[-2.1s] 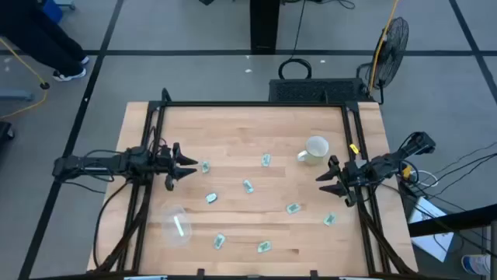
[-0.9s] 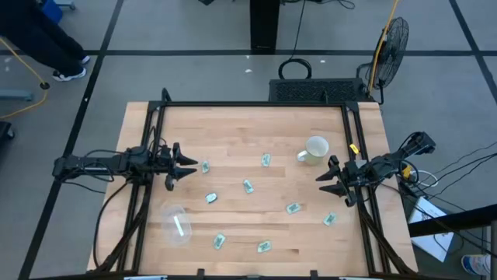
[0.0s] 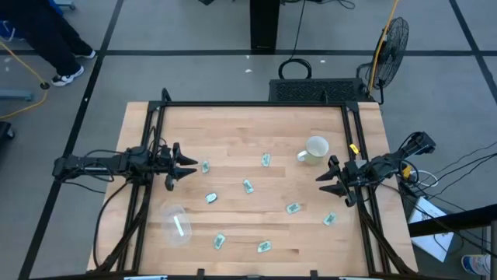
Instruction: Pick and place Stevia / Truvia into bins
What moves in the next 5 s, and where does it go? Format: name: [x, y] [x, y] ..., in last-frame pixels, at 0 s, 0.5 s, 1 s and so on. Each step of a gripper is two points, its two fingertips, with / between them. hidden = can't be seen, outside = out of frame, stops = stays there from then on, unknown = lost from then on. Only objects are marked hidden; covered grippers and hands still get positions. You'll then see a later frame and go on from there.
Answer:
green and white sweetener packet: [205, 166] [205, 166] [205, 166] [205, 166] [205, 166] [206, 164] [209, 176] hidden hidden hidden hidden
robot's left gripper: [198, 163]/[197, 170] [198, 163]/[197, 170] [197, 154]/[197, 160] [197, 150]/[198, 154] [200, 160]/[203, 165] [201, 162]/[204, 165] [213, 171]/[213, 171] [194, 219]/[194, 219] [176, 221]/[176, 221] [172, 212]/[174, 214] [177, 205]/[181, 209]
robot's right gripper: [319, 189]/[316, 181] [319, 189]/[316, 181] [319, 188]/[316, 181] [317, 180]/[315, 173] [310, 167]/[311, 160] [309, 162]/[310, 155] [308, 163]/[310, 157] [307, 177]/[307, 171] stops

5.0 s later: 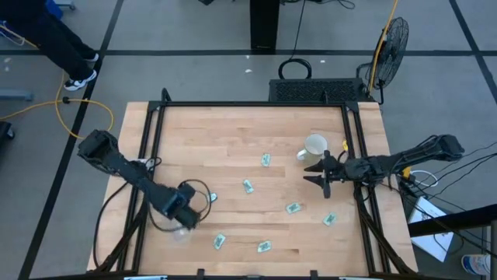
robot's left gripper: [177, 205]/[181, 209] [206, 174]/[210, 179] [213, 188]/[216, 193] [209, 191]/[212, 197] [208, 193]/[208, 193] [198, 204]/[199, 204] [204, 197]/[205, 198] [202, 194]/[204, 197] [194, 194]/[198, 198] [198, 196]/[200, 199] [200, 195]/[202, 197]
robot's right gripper: [304, 177]/[304, 170] [284, 182]/[285, 174] [286, 201]/[285, 193] stops

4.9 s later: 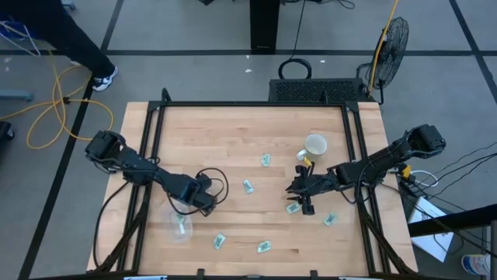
green and white sweetener packet: [293, 208] [293, 208] [293, 208] [293, 208] [293, 208] [292, 208] [284, 206] [271, 198] [262, 188] stops
robot's left gripper: [199, 195]/[201, 197] [201, 197]/[201, 198] [192, 215]/[192, 215] [170, 222]/[171, 222] [172, 213]/[176, 216] [202, 192]/[206, 197] [215, 179]/[219, 184] [234, 180]/[237, 185] [258, 181]/[258, 187] [264, 183]/[264, 190] [263, 185]/[264, 192]
robot's right gripper: [286, 199]/[285, 191] [286, 199]/[285, 191] [286, 199]/[285, 191] [287, 200]/[286, 192] [286, 200]/[285, 192] [293, 211]/[291, 204] [289, 211]/[288, 204] [270, 198]/[269, 197] [262, 189]/[262, 188] [262, 186]/[262, 185] [262, 184]/[261, 183]

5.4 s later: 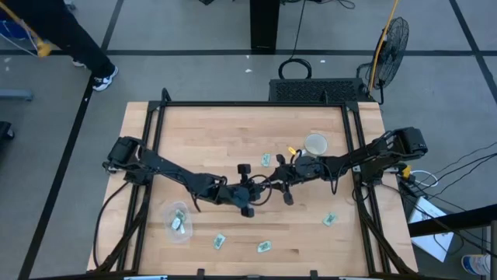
green and white sweetener packet: [260, 186] hidden hidden hidden hidden hidden [186, 226] stops
green and white sweetener packet: [266, 159] [266, 159] [266, 159] [266, 159] [266, 159] [266, 159] [266, 159] [266, 159] [265, 161] [261, 170] [260, 174]
robot's left gripper: [265, 185]/[265, 186] [229, 194]/[229, 195] [187, 222]/[187, 222] [182, 210]/[184, 211] [182, 208]/[185, 210] [183, 203]/[188, 208] [201, 169]/[205, 173] [214, 169]/[218, 174] [216, 169]/[220, 174] [235, 174]/[236, 180] [255, 185]/[256, 191]
robot's right gripper: [262, 186]/[262, 183] [266, 190]/[265, 183] [266, 190]/[265, 183] [266, 190]/[265, 183] [267, 191]/[266, 183] [266, 181]/[266, 173] [265, 176]/[265, 169] [265, 167]/[266, 160] [266, 162]/[267, 162] [262, 179]/[262, 179] [262, 191]/[262, 191]

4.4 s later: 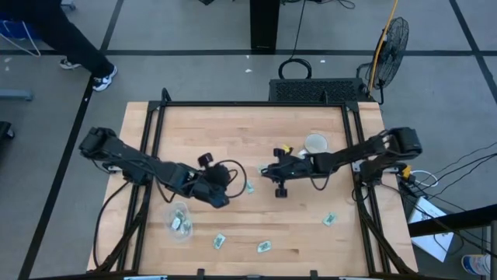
green and white sweetener packet: [261, 170] [260, 173] [259, 177] [258, 181] hidden hidden hidden [184, 227] stops
green and white sweetener packet: [329, 219] [329, 219] [329, 219] [329, 219] [329, 219] hidden hidden hidden hidden hidden [296, 210]
robot's left gripper: [229, 172]/[231, 178] [255, 184]/[255, 191] [258, 183]/[258, 189] [256, 184]/[256, 185] [206, 199]/[206, 199] [182, 218]/[183, 219] [182, 203]/[186, 208] [221, 183]/[224, 189] [229, 175]/[232, 181] [230, 175]/[232, 181] [233, 175]/[236, 181]
robot's right gripper: [262, 175]/[262, 175] [262, 191]/[262, 191] [260, 190]/[260, 190] [259, 185]/[259, 182] [269, 190]/[268, 182] [267, 189]/[266, 181] [271, 200]/[269, 191] [315, 215]/[314, 207] [332, 220]/[334, 213] [332, 218]/[334, 212] [309, 212]/[309, 212]

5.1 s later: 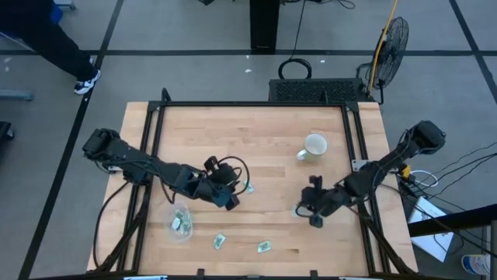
green and white sweetener packet: [296, 210] [269, 177] [262, 166] [261, 166] hidden hidden hidden hidden [182, 219] stops
robot's left gripper: [237, 175]/[241, 181] [249, 168]/[252, 174] [260, 161]/[262, 167] [262, 163]/[263, 164] [242, 173]/[242, 174] [190, 211]/[190, 211] [174, 212]/[177, 213] [175, 193]/[180, 195] [196, 167]/[199, 169] [209, 173]/[211, 175] [230, 182]/[231, 186]
robot's right gripper: [299, 207]/[299, 207] [272, 172]/[272, 172] [264, 164]/[264, 164] [264, 163]/[264, 162] [267, 174]/[268, 166] [270, 176]/[271, 168] [269, 182]/[269, 173] [261, 187]/[261, 178] [251, 194]/[251, 186] [251, 186]/[251, 186] [253, 188]/[253, 188]

